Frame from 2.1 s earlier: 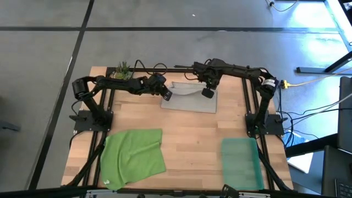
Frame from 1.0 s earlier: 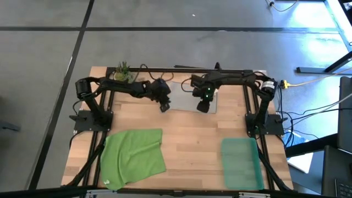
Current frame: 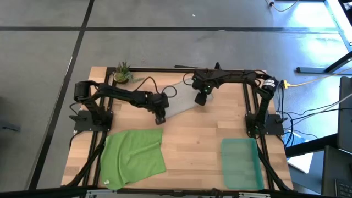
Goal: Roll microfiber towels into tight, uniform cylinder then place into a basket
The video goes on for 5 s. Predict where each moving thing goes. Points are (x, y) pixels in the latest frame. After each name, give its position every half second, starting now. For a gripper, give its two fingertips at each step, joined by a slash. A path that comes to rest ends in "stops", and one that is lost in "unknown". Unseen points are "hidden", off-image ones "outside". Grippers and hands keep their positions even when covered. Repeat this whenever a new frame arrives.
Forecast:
grey microfiber towel: (184, 98) (184, 99) (183, 101) (183, 102) (183, 102) (183, 104) (184, 107) (184, 108) (184, 108) (184, 112) (184, 113)
robot's left gripper: (164, 111)/(165, 113) (161, 96)/(163, 99) (162, 104)/(163, 107) (165, 110)/(166, 113) (162, 103)/(164, 105) (163, 112)/(165, 114) (166, 112)/(167, 115) (168, 112)/(169, 115) (169, 116)/(169, 119) (170, 124)/(170, 127) (171, 116)/(172, 119)
robot's right gripper: (200, 97)/(202, 93) (202, 101)/(204, 97) (200, 98)/(202, 94) (199, 92)/(201, 88) (201, 101)/(203, 97) (199, 96)/(201, 92) (199, 93)/(201, 89) (199, 104)/(201, 100) (198, 103)/(200, 99) (196, 96)/(198, 92) (200, 104)/(201, 100)

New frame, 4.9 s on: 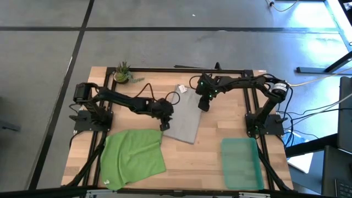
grey microfiber towel: (184, 113) (184, 114) (184, 115) (183, 115) (183, 115) (183, 115) (183, 115) (183, 115) (183, 115) (181, 110) (183, 102)
robot's left gripper: (172, 115)/(172, 119) (172, 121)/(173, 124) (173, 125)/(173, 128) (171, 118)/(172, 121) stops
robot's right gripper: (199, 104)/(201, 100) (198, 100)/(199, 96) (195, 99)/(196, 95) (197, 102)/(197, 97) (200, 132)/(197, 127) (199, 142)/(196, 137) (198, 140)/(195, 136) (197, 142)/(195, 137) (195, 136)/(194, 136) (191, 122)/(191, 122) (192, 103)/(192, 103)

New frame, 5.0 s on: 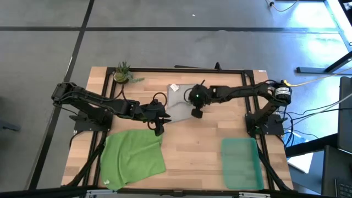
grey microfiber towel: (183, 102) (184, 99) (184, 99) (184, 99) (184, 99) (185, 105) (184, 110) stops
robot's right gripper: (192, 103)/(192, 103) (195, 95)/(195, 95) (195, 97)/(197, 95) (195, 109)/(197, 105) (193, 106)/(195, 101) (195, 121)/(197, 116) (194, 126)/(194, 121) (194, 130)/(193, 124) (196, 130)/(195, 124) (195, 128)/(195, 128) (190, 128)/(190, 128)

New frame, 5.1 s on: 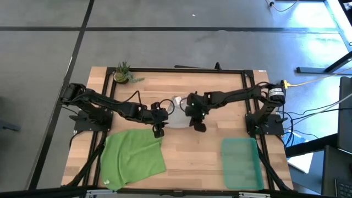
grey microfiber towel: (183, 112) (183, 108) (183, 103) (184, 106) (185, 106) (187, 102) (188, 104) (190, 108) (192, 112) (199, 111) (200, 111)
robot's left gripper: (168, 119)/(168, 123) (168, 120)/(168, 123) (168, 120)/(168, 123) (168, 120)/(168, 123) (167, 120)/(168, 123) (167, 121)/(168, 124) (167, 121)/(168, 125) (167, 126)/(167, 130) (167, 126)/(167, 130) (166, 127)/(167, 131) (170, 121)/(170, 125)
robot's right gripper: (190, 125)/(190, 125) (191, 113)/(191, 112) (192, 105)/(192, 105) (193, 115)/(193, 115) (191, 112)/(191, 111) (194, 103)/(194, 103) (194, 119)/(194, 119) (192, 130)/(192, 130) (194, 116)/(194, 115) (204, 114)/(205, 114) (206, 115)/(206, 115)

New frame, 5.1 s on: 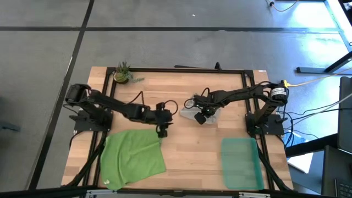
grey microfiber towel: (200, 111) (200, 111) (200, 111) (196, 113) (193, 115) (191, 117) stops
robot's left gripper: (173, 119)/(173, 123) (181, 110)/(181, 114) (180, 111)/(180, 114) (180, 113)/(180, 115) (176, 118)/(176, 118) stops
robot's right gripper: (206, 115)/(206, 115) (206, 115)/(206, 115) (205, 116)/(205, 116) (204, 116)/(204, 116) (199, 117)/(199, 117) (195, 123)/(196, 123) (195, 124)/(195, 123) (195, 125)/(195, 124) (195, 125)/(195, 123) (196, 122)/(197, 118) (199, 118)/(200, 114)

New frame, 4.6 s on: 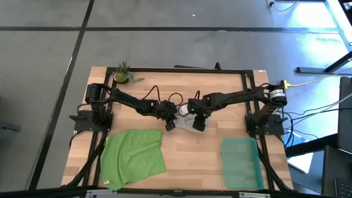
robot's left gripper: (176, 118)/(176, 118) (175, 118)/(175, 118) (175, 118)/(175, 118) (175, 118)/(175, 119) (176, 118)/(176, 118) (179, 115)/(179, 115) (184, 115)/(184, 115) (184, 117)/(184, 118) stops
robot's right gripper: (197, 120)/(198, 116) (200, 122)/(201, 117) (199, 122)/(200, 118) (197, 125)/(198, 122) (200, 125)/(200, 124) (209, 124)/(209, 124) (211, 123)/(211, 123) (211, 124)/(212, 123) (212, 125)/(215, 122) (209, 126)/(211, 121) (207, 131)/(207, 125)

